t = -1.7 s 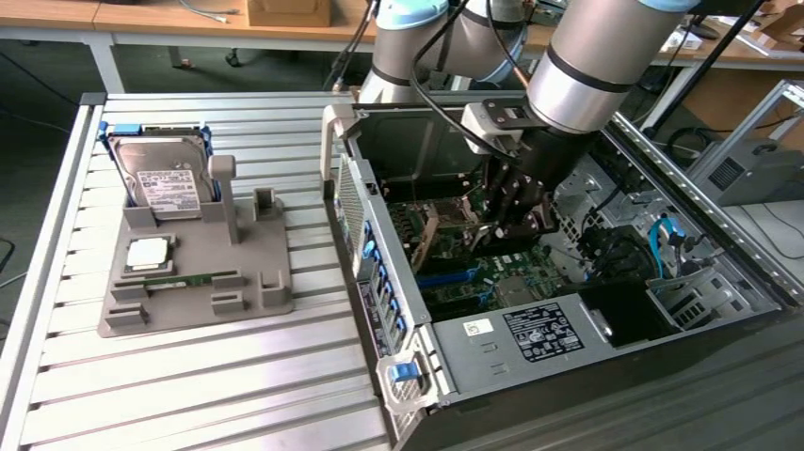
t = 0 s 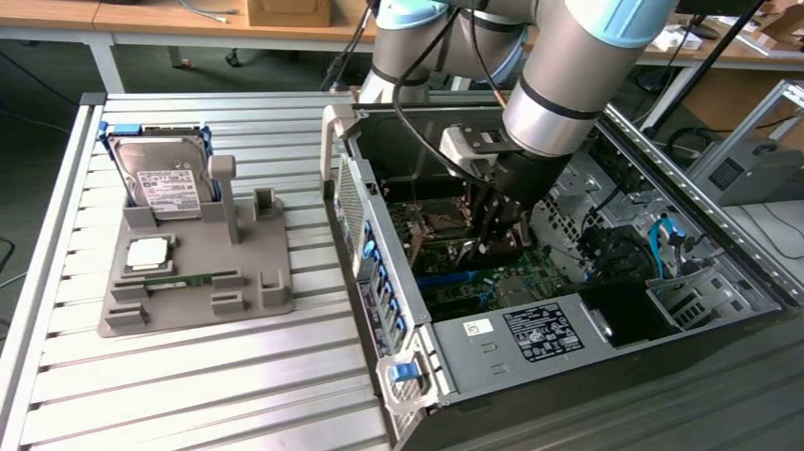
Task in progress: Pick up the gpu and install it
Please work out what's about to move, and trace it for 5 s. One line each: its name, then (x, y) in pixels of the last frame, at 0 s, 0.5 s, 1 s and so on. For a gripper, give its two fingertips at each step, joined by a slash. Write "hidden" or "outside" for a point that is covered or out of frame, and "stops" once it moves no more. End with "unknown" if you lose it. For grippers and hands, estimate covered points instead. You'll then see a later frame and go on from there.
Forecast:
black graphics card: (462, 253) (459, 254) (456, 255) (452, 256) (450, 258) (450, 260) stops
gripper: (471, 245)/(476, 256) (463, 246)/(468, 258) (458, 250)/(463, 261) (454, 251)/(459, 262) (445, 251)/(449, 262) stops

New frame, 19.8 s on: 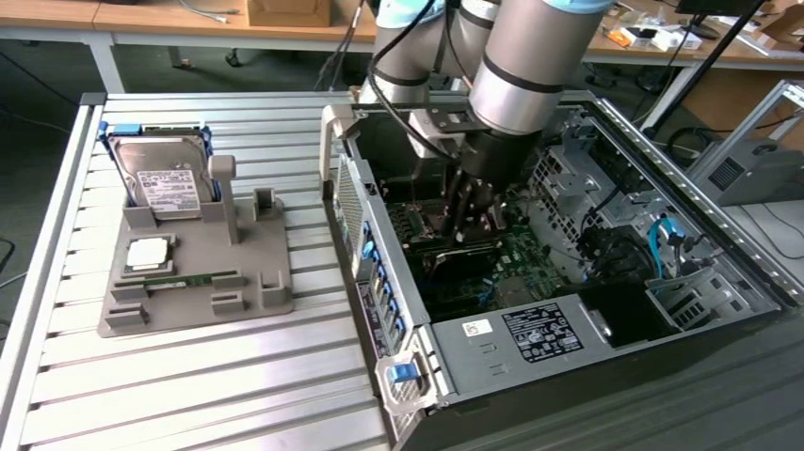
gripper: (446, 238)/(455, 257) (450, 228)/(452, 232) (463, 227)/(464, 227) (478, 226)/(478, 227) (492, 226)/(493, 226) (507, 225)/(507, 225) (508, 225)/(508, 225) (508, 225)/(508, 225) (492, 227)/(492, 227) (474, 231)/(475, 231) (466, 240)/(467, 240)

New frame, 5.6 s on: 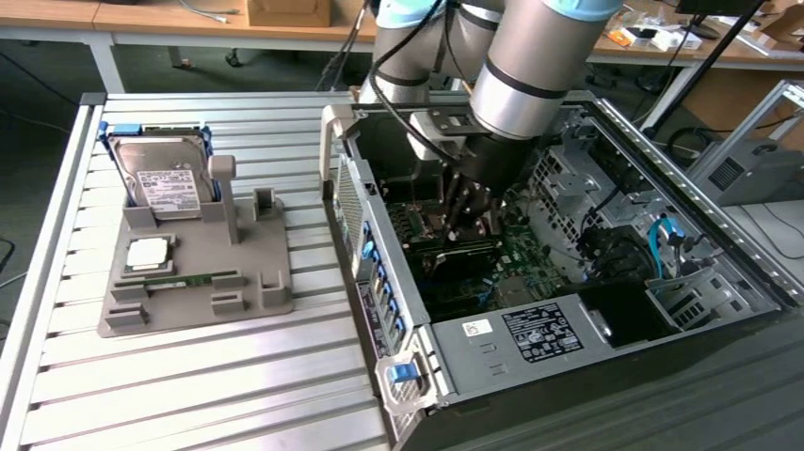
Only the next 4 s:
gripper: (446, 245)/(446, 245) (431, 249)/(432, 250) (425, 254)/(425, 254) (423, 257)/(423, 257) (423, 258)/(424, 258) (423, 260)/(423, 261) (423, 263)/(423, 263) stops

